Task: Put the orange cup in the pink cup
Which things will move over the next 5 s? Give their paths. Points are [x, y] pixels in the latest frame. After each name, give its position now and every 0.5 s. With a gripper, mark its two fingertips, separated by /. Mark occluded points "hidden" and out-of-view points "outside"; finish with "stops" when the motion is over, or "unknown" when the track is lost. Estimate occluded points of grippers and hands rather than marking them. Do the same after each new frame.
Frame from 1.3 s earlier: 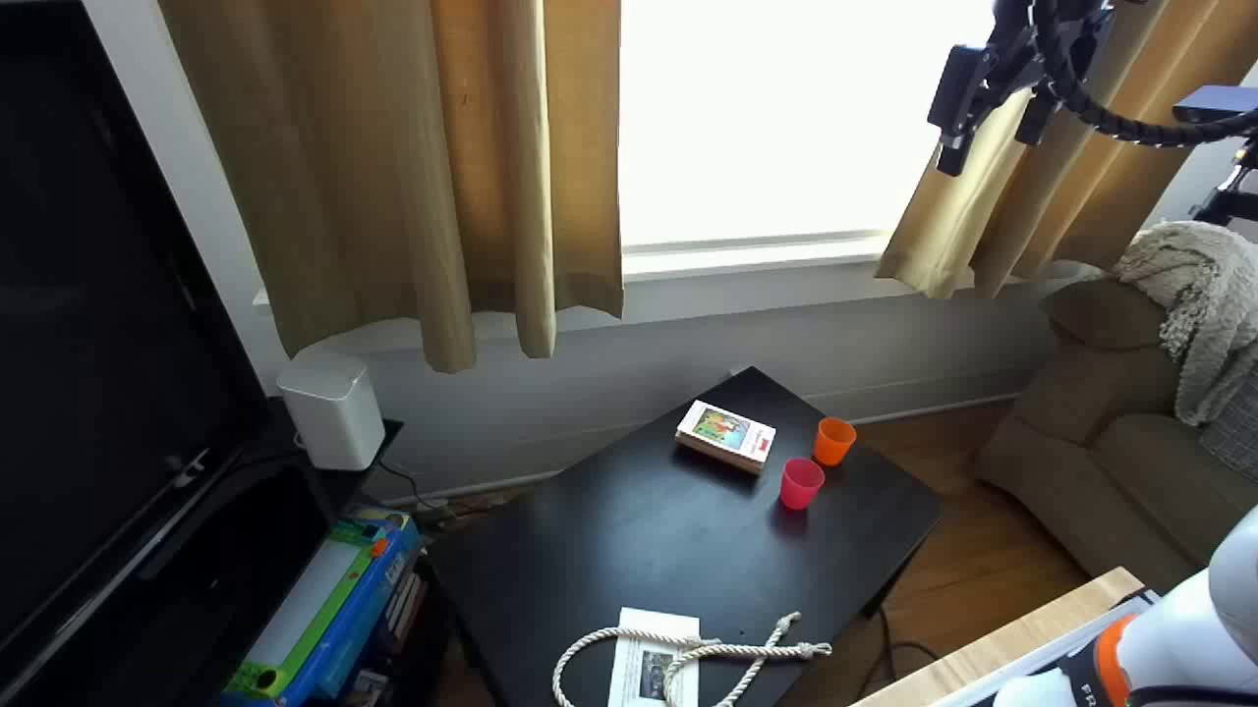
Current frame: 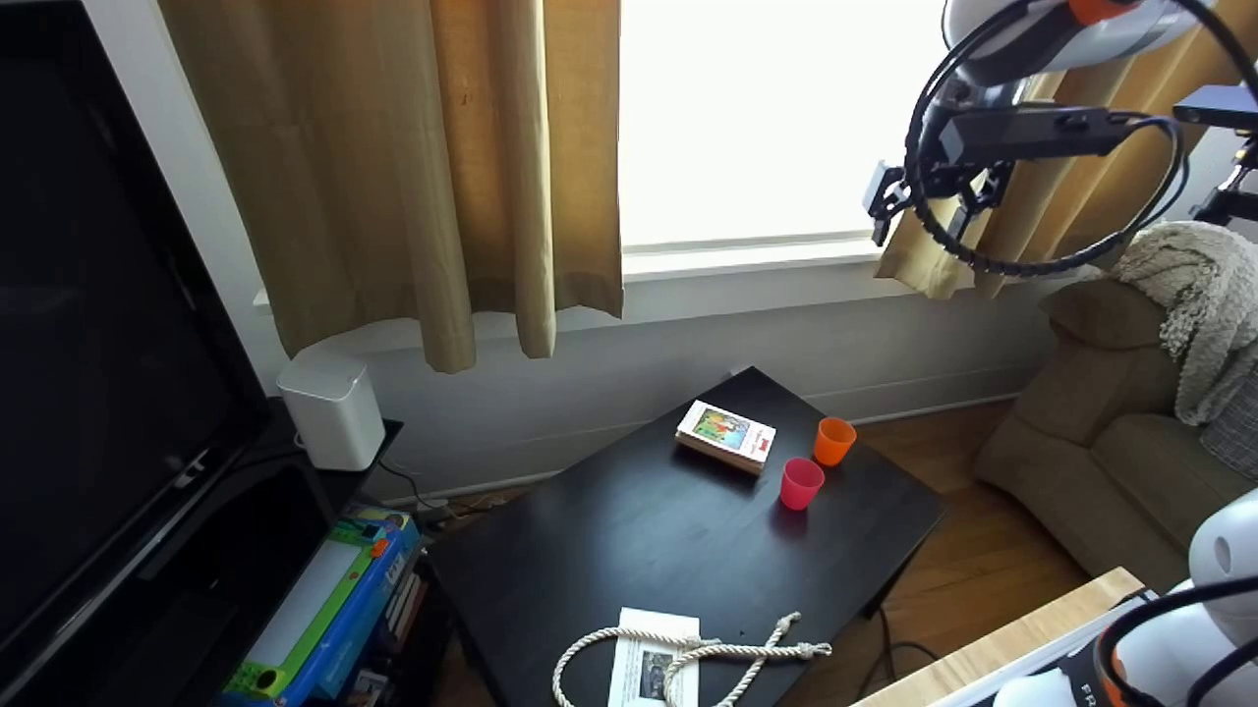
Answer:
gripper: [952, 234]/[883, 242] [918, 287]/[854, 285] [919, 284]/[854, 281] [930, 359]/[869, 343] [925, 384]/[868, 364] [926, 384]/[873, 360] [904, 430]/[865, 400] [886, 449]/[856, 419] [872, 452]/[845, 421] [869, 451]/[842, 421] [861, 465]/[835, 435]

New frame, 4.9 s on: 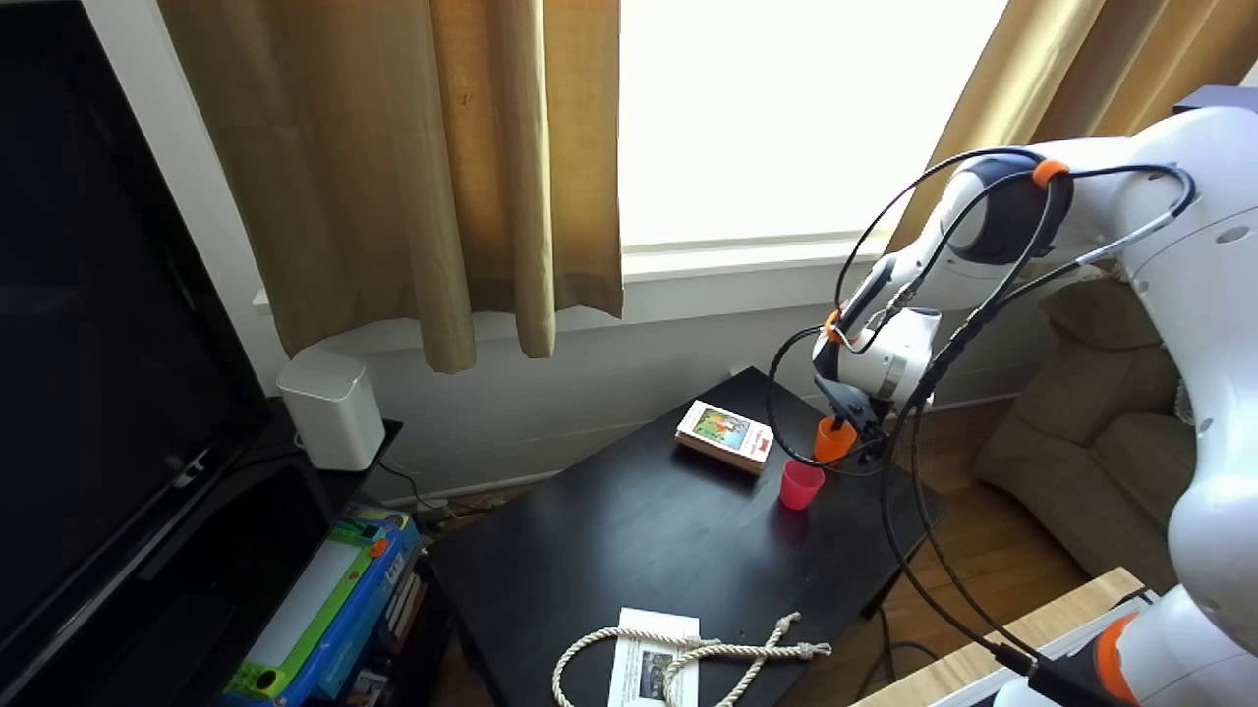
orange plastic cup: [833, 440] [832, 440] [832, 440] [830, 440] [829, 440] [827, 440] [820, 445] [810, 450] [807, 454] [803, 472] [802, 477]
gripper: [863, 461]/[836, 431] [851, 466]/[834, 446] [842, 456]/[840, 454] [839, 448]/[838, 446] [835, 452]/[833, 450] [842, 452]/[840, 451] [836, 456]/[834, 455] [827, 464]/[826, 462] [826, 465]/[823, 464] [830, 468]/[814, 458] [848, 462]/[810, 437]

